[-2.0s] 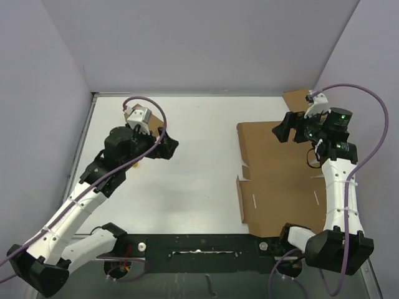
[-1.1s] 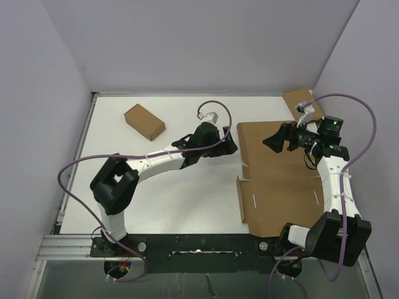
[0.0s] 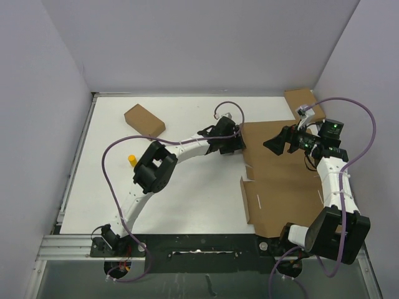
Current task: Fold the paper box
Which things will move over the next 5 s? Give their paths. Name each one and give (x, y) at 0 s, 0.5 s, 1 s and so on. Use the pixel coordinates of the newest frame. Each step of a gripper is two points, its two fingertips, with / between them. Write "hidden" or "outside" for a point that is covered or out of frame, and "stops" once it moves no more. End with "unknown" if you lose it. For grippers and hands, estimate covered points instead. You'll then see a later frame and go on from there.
large unfolded cardboard box: (288, 179) (288, 179) (257, 173) (227, 165) (226, 159) (225, 153) (224, 148) (225, 142) (229, 121) (226, 112) (224, 109)
robot's left gripper: (234, 150)/(245, 147) (243, 146)/(245, 146) (217, 139)/(218, 139) (190, 128)/(191, 128) (191, 128)/(191, 128) (191, 127)/(191, 127) (173, 126)/(181, 126) (165, 137)/(173, 137) (151, 97)/(157, 102) (160, 96)/(161, 103) (175, 105)/(174, 114)
robot's right gripper: (264, 143)/(278, 136) (264, 143)/(277, 136) (262, 145)/(273, 136) (264, 133)/(275, 127) (258, 141)/(268, 138) (259, 142)/(260, 142) (270, 131)/(270, 131) (268, 127)/(269, 126) (274, 102)/(274, 101) (275, 98)/(275, 96) (273, 98)/(273, 96)

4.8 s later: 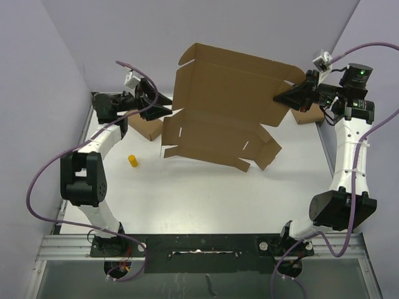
large unfolded cardboard box: (225, 108) (223, 111) (222, 112) (224, 109) (229, 101) (232, 82) (234, 75) (236, 73) (243, 70) (244, 72) (246, 66)
robot's left gripper: (172, 102)/(172, 111) (182, 110)/(181, 119) (186, 116)/(186, 117) (170, 106)/(172, 113) (139, 127)/(144, 129) (143, 133)/(147, 134) (159, 124)/(162, 125) (169, 124)/(172, 128) (172, 126)/(174, 132) (178, 124)/(179, 132) (185, 117)/(187, 126)
robot's right gripper: (273, 97)/(274, 96) (270, 98)/(270, 97) (269, 98)/(269, 97) (272, 97)/(272, 95) (277, 91)/(277, 89) (286, 72)/(286, 70) (295, 59)/(296, 58) (297, 58)/(298, 57) (306, 55)/(306, 54) stops

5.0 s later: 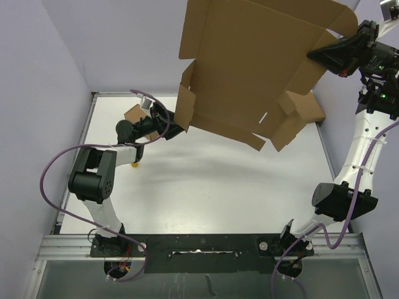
large unfolded cardboard box: (246, 66) (248, 69) (249, 75) (247, 103) (246, 119) (244, 129) (244, 130) (244, 131) stops
robot's left gripper: (185, 117)/(187, 125) (186, 110)/(189, 116) (166, 125)/(169, 127) (156, 136)/(161, 137) (173, 150)/(180, 151) (177, 139)/(178, 139) (175, 143)/(176, 143) (185, 148)/(185, 149) (191, 155)/(191, 155) (191, 162)/(192, 162) (191, 162)/(192, 162)
robot's right gripper: (307, 53)/(308, 51) (309, 51)/(310, 50) (307, 61)/(308, 60) (290, 89)/(290, 89) (287, 105)/(288, 105) (287, 112)/(287, 112) (287, 112)/(287, 112) (286, 113)/(287, 113) stops

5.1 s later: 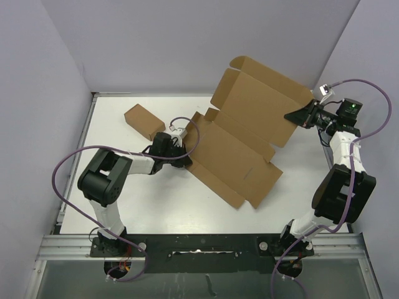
large unfolded cardboard box: (243, 133) (241, 133) (238, 134) (234, 132) (236, 127) (234, 128) (234, 124) (233, 126) (234, 127) (233, 123) (230, 129)
robot's left gripper: (191, 162)/(192, 162) (173, 141)/(188, 147) (166, 127)/(182, 131) (173, 129)/(183, 132) (177, 130)/(178, 130) (164, 131)/(173, 132) (199, 139)/(207, 133) (216, 129)/(223, 119) (220, 124)/(226, 114) (219, 129)/(226, 114) (219, 131)/(225, 117)
robot's right gripper: (285, 116)/(286, 116) (284, 117)/(285, 116) (280, 116)/(281, 116) (277, 113)/(277, 113) (277, 108)/(278, 108) (277, 106)/(277, 106) (276, 103)/(276, 103) (269, 107)/(269, 107) (268, 104)/(268, 104) (270, 98)/(270, 98) (260, 110)/(260, 110)

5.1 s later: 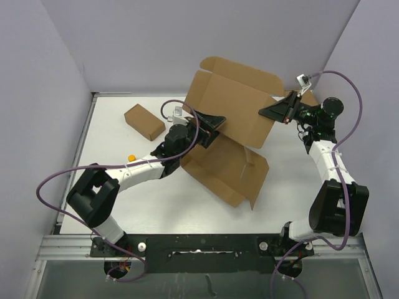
large unfolded cardboard box: (229, 131) (230, 126) (233, 111) (236, 108) (236, 107) (240, 105) (237, 112) (235, 126) (231, 137) stops
robot's left gripper: (218, 131)/(225, 117) (217, 130)/(219, 125) (219, 120)/(219, 120) (223, 121)/(224, 120) (224, 122)/(225, 121) (204, 139)/(214, 134) (154, 134)/(173, 135) (154, 150)/(171, 152) (156, 153)/(172, 153) (162, 153)/(175, 153) (166, 149)/(174, 150)
robot's right gripper: (258, 112)/(258, 112) (257, 117)/(257, 118) (262, 117)/(262, 117) (262, 115)/(262, 117) (263, 116)/(263, 117) (269, 111)/(269, 111) (277, 99)/(277, 98) (272, 111)/(272, 111) (269, 117)/(269, 116) stops

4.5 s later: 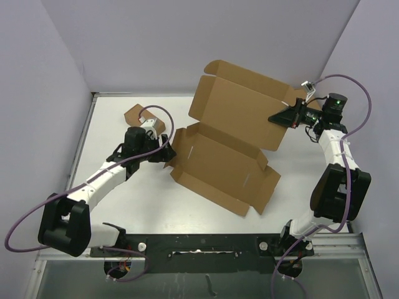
large unfolded cardboard box: (231, 139) (230, 139) (230, 140) (226, 138) (219, 148) (219, 153) (220, 136) (217, 137) (215, 146) (213, 155) (213, 158)
robot's left gripper: (162, 153)/(175, 154) (166, 149)/(174, 150) (169, 149)/(171, 150) (168, 152)/(169, 152) (168, 152)/(168, 153) (167, 155)/(168, 156) (167, 145)/(168, 145) (167, 144)/(168, 144) (163, 153)/(168, 156) (148, 141)/(165, 146) (150, 155)/(166, 156)
robot's right gripper: (269, 118)/(269, 118) (269, 118)/(269, 118) (269, 118)/(269, 118) (261, 115)/(261, 115) (248, 128)/(248, 128) (250, 128)/(250, 127) (251, 110)/(251, 109) (243, 115)/(243, 114) (243, 127)/(243, 125) stops

